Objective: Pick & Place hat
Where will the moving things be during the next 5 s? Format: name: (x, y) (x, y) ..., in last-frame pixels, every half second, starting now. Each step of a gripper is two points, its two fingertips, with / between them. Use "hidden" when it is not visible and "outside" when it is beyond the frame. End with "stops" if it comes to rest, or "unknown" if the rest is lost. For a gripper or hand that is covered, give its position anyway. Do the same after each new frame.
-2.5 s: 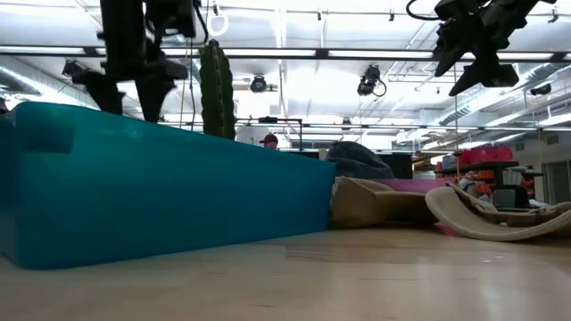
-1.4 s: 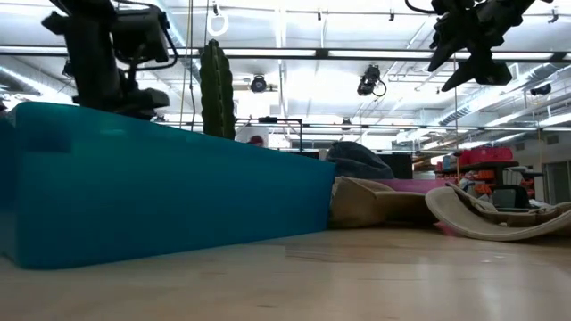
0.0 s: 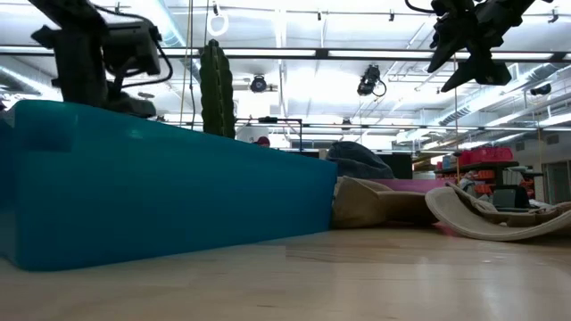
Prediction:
robot's left gripper: (101, 178)/(103, 178) (117, 107)/(118, 106) (154, 18)/(155, 18) outside outside outside outside outside outside outside outside
robot's right gripper: (431, 73)/(443, 91) (431, 73)/(443, 91) (430, 72)/(443, 91) (421, 65)/(433, 85) (383, 0)/(386, 27) outside outside outside outside outside outside

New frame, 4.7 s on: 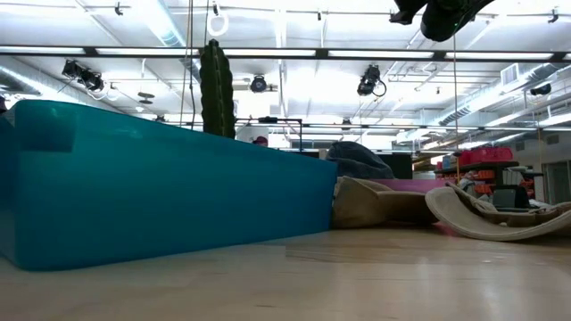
tan baseball cap: hidden hidden hidden hidden (240, 25) (232, 21) (236, 31) (228, 16) (232, 7) (221, 4) (217, 5)
robot's right gripper: outside outside outside outside (306, 7)/(306, 8) outside outside outside outside outside outside

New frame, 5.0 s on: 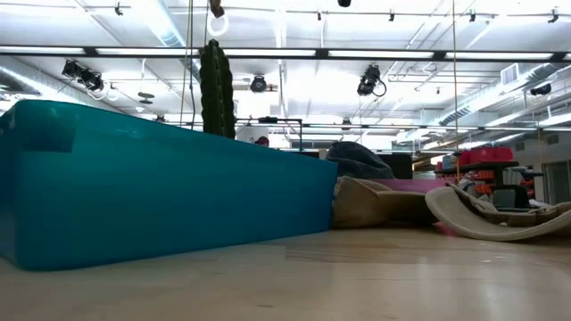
tan baseball cap: (217, 5) (224, 5) (231, 3) (259, 3) (211, 15) (216, 43) (209, 64) (207, 68) (217, 72) (220, 82) (222, 79)
robot's left gripper: outside outside outside outside outside outside outside (241, 6)/(242, 4) (254, 24)/(256, 21) (257, 33)/(258, 30) (257, 33)/(258, 31)
robot's right gripper: outside outside outside outside outside outside/(332, 0) outside/(332, 2) stops

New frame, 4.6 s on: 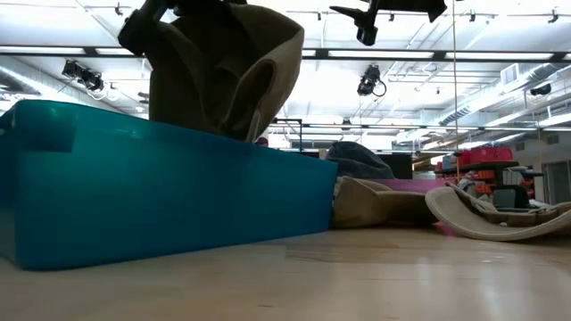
tan baseball cap: (220, 84) (223, 78) (231, 37) (275, 21) (280, 21) (314, 12) (317, 10) (278, 19) (261, 34) (243, 49) (228, 64)
robot's left gripper: (257, 34)/(258, 31) (258, 27)/(260, 25) outside outside outside outside outside outside outside outside outside
robot's right gripper: outside/(331, 6) outside/(331, 6) outside/(331, 6) outside/(331, 6) outside/(332, 7) outside/(332, 7) outside/(332, 8) outside/(330, 14) stops

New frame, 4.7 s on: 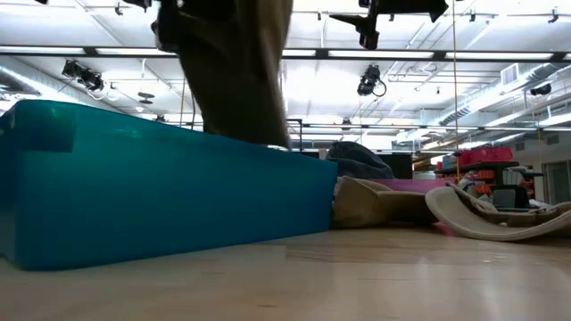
tan baseball cap: (236, 55) (222, 70) (209, 85) (199, 94) (193, 92) (187, 92) (183, 99) (179, 101) (172, 95) (165, 89) (156, 87)
robot's left gripper: outside (238, 2)/outside (226, 34)/(227, 31) (230, 65)/(231, 62) (223, 34)/(224, 31) (218, 57)/(218, 54) (212, 71)/(213, 68) (207, 80)/(208, 77) (193, 57)/(193, 54) (190, 68)/(197, 46) (167, 61)/outside

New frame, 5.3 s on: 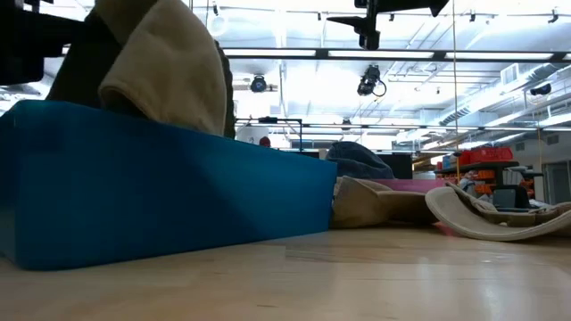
beige baseball cap: (501, 216) (501, 216) (501, 216) (501, 216) (501, 216) (501, 216) (501, 216) (501, 216) (501, 216) (501, 206) (482, 154)
robot's left gripper: (157, 39)/outside (148, 31)/outside (109, 49)/outside outside outside (198, 29)/outside (208, 41)/outside (212, 43)/(227, 1) stops
robot's right gripper: outside/(328, 17) outside/(328, 17) outside/(329, 19) outside/(333, 22) (376, 29)/(386, 62) (457, 67)/(480, 83) (502, 48)/(544, 61) (556, 129)/outside outside outside outside

